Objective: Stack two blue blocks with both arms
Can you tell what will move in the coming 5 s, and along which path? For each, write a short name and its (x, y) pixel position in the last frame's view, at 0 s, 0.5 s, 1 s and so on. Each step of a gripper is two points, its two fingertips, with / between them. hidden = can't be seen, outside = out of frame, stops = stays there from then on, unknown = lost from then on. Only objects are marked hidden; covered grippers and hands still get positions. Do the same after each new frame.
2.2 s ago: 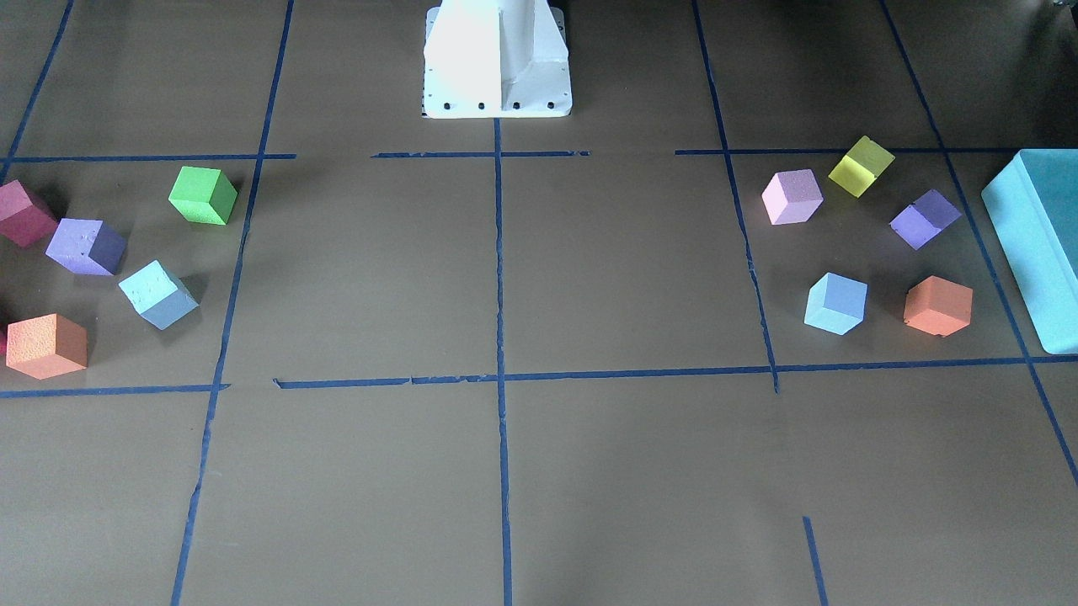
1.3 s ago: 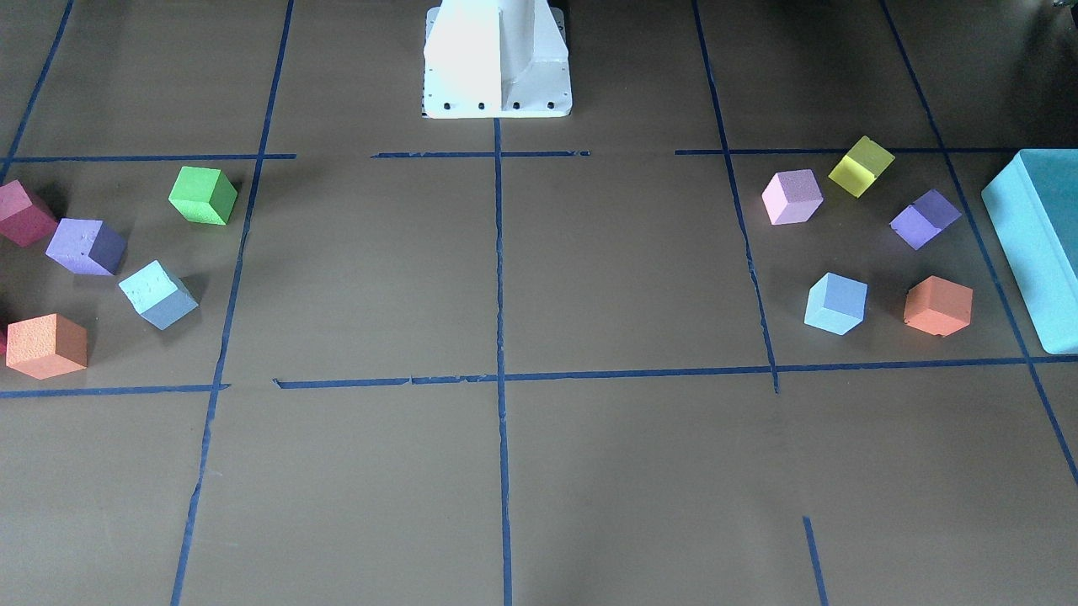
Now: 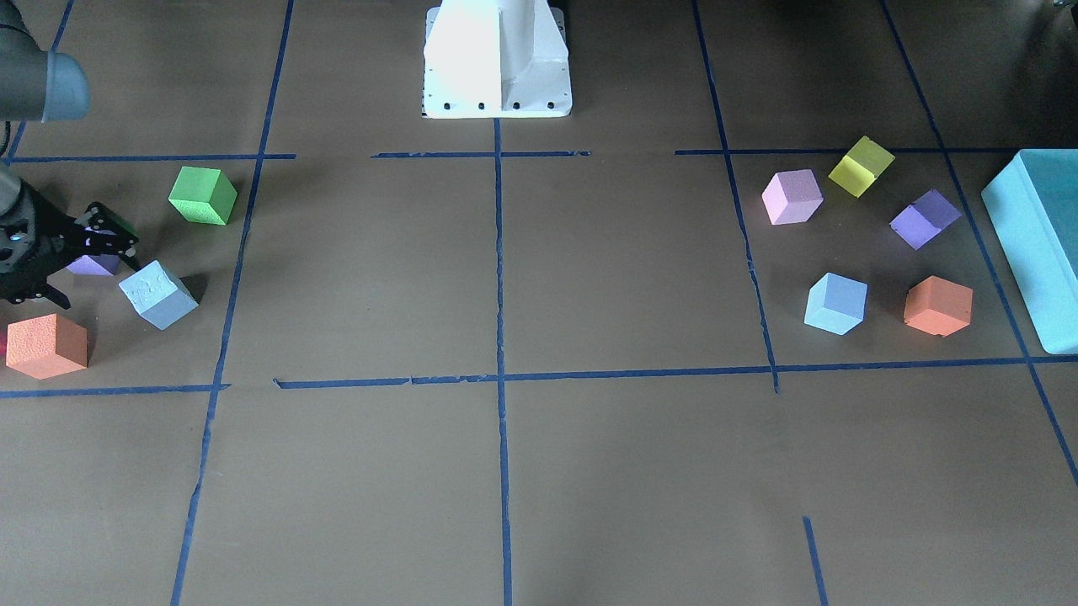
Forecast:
light blue block: (158, 295) (158, 295) (158, 295) (158, 295) (260, 296) (367, 294) (475, 292) (492, 289) stops
robot's left gripper: outside outside outside outside outside outside outside/(1075, 225) outside/(1074, 223) outside/(1069, 226) (1039, 276)/(976, 248) (932, 300)/(873, 270)
robot's right gripper: (135, 269)/(69, 303) (181, 262)/(123, 298) (180, 273)/(123, 306) (182, 283)/(133, 312) (260, 289)/(225, 309) (444, 276)/(408, 284) (506, 289)/(471, 288) (513, 289)/(480, 288) (523, 281)/(474, 283) (486, 257)/(422, 263) (370, 242)/(302, 252)

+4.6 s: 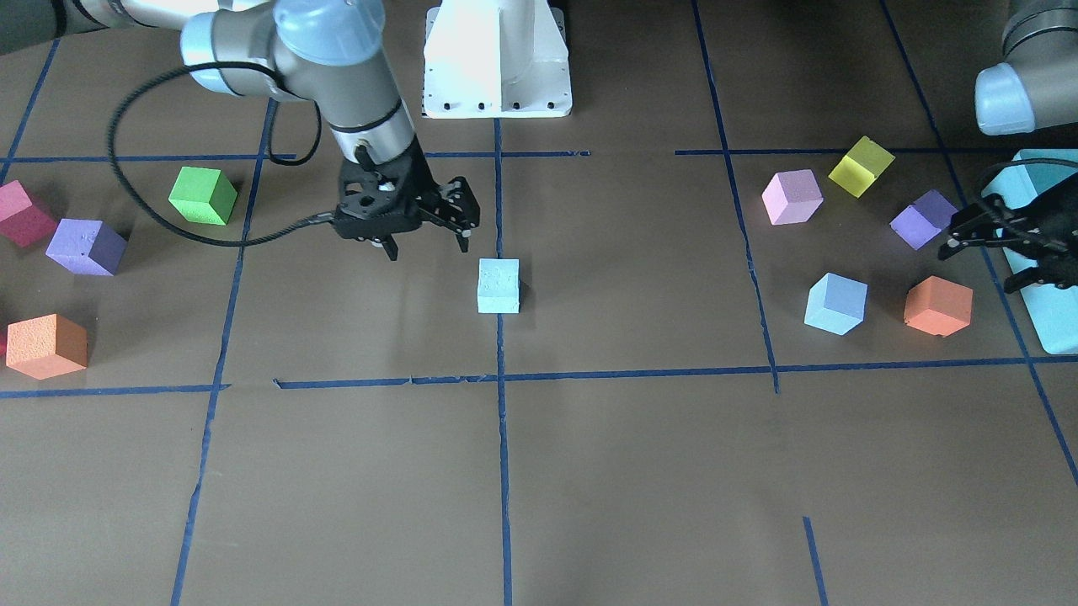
light blue block: (835, 303) (835, 303) (835, 303) (835, 303) (835, 303) (816, 314) (767, 321) (582, 293) (548, 283) (515, 274) (499, 269)
robot's left gripper: (1008, 284)/(946, 255) (920, 302)/(863, 273) (891, 312)/(835, 289) (875, 308)/(820, 288) (861, 305)/(809, 286) (839, 314)/(803, 301) (718, 323)/(683, 317) (570, 275)/(533, 271) (527, 260)/(491, 257) (519, 265)/(484, 261) (514, 273)/(480, 270)
robot's right gripper: (464, 249)/(399, 257) (360, 244)/(292, 254) (348, 249)/(280, 259) (350, 249)/(283, 259) (351, 251)/(284, 260) (351, 257)/(284, 265) (334, 255)/(266, 264) (312, 263)/(242, 272) stops

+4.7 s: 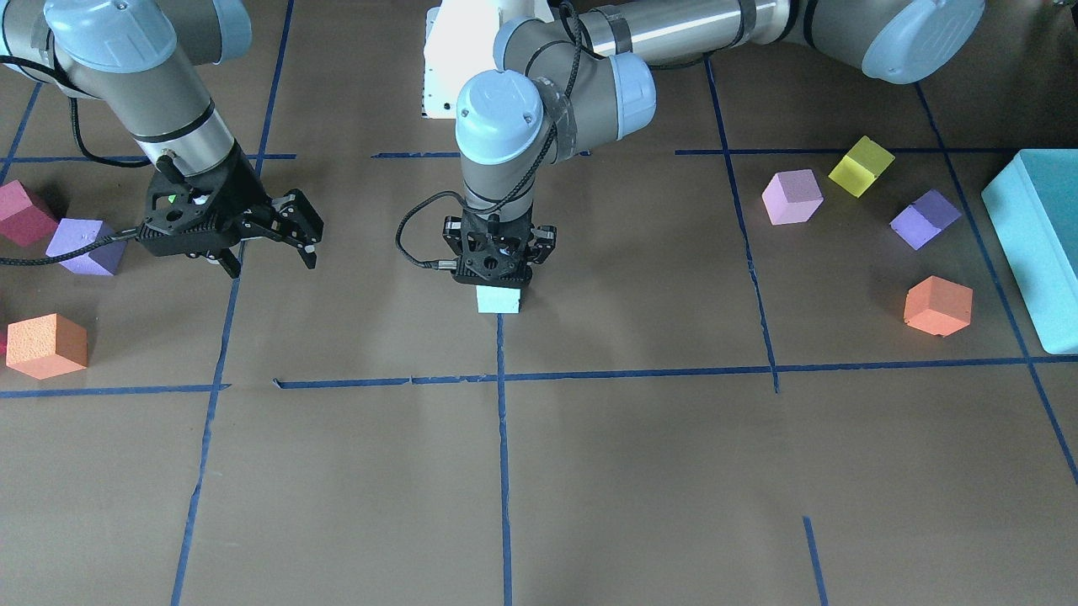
robot's left gripper: (516, 270)/(481, 266) (514, 274)/(480, 270) (521, 272)/(476, 268) (549, 254)/(482, 244) (741, 242)/(672, 226) (1046, 283)/(968, 260) outside outside outside outside outside
robot's right gripper: (310, 265)/(240, 274) (309, 266)/(239, 274) (309, 266)/(239, 275) (297, 269)/(226, 278) (160, 290)/(85, 303) outside outside outside outside outside outside

